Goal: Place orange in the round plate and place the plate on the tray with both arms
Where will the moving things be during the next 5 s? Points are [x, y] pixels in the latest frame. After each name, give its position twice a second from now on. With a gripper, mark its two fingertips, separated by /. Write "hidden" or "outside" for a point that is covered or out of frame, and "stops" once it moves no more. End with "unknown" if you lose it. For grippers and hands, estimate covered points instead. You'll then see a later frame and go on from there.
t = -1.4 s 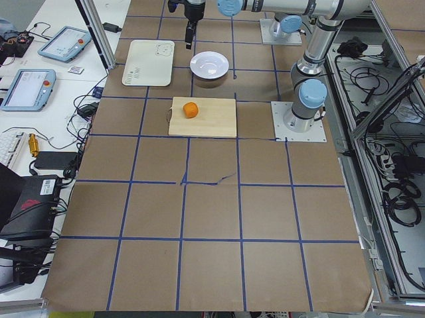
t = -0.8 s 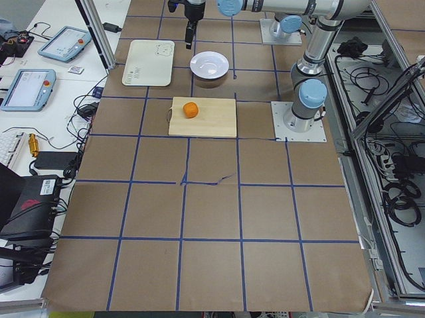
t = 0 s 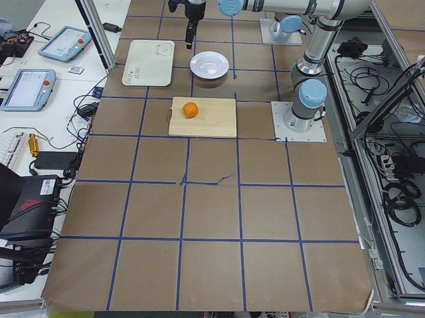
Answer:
orange: [191, 110] [191, 110] [191, 110] [191, 110] [191, 110] [190, 110] [190, 107] [198, 89] [206, 71] [209, 64] [210, 65]
right gripper: [189, 48]/[191, 42] [189, 66]/[190, 59] [188, 84]/[189, 77] [189, 97]/[189, 90] [190, 106]/[190, 99] [190, 113]/[190, 105] [188, 110]/[190, 103] [197, 92]/[198, 85] [207, 74]/[206, 67] [207, 63]/[206, 56] [200, 56]/[200, 50]

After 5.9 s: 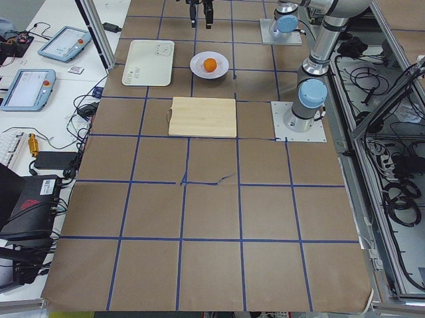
orange: [210, 65] [210, 65] [210, 65] [210, 65] [210, 66] [206, 65] [186, 60] [167, 56] [155, 57] [145, 61] [143, 63]
white round plate: [209, 65] [209, 65] [209, 65] [209, 65] [209, 65] [204, 64] [188, 59] [171, 54] [159, 55] [150, 59] [147, 60]
left gripper: [193, 27]/[193, 23] [197, 40]/[197, 35] [201, 53]/[201, 48] [204, 57]/[203, 51] [205, 58]/[204, 54] [202, 58]/[201, 55] [186, 53]/[186, 50] [171, 48]/[171, 46] [160, 50]/[160, 47] [152, 54]/[152, 51] [148, 51]/[150, 49]
right gripper: [209, 28]/[209, 23] [203, 38]/[203, 32] [197, 46]/[198, 40] stops

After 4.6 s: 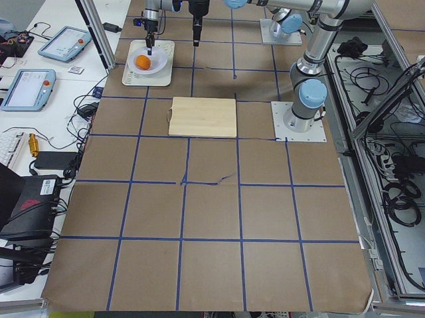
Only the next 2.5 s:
left gripper: [149, 55]/[149, 52] [148, 50]/[150, 48] [151, 39]/[154, 36] [160, 19]/[165, 13] outside outside

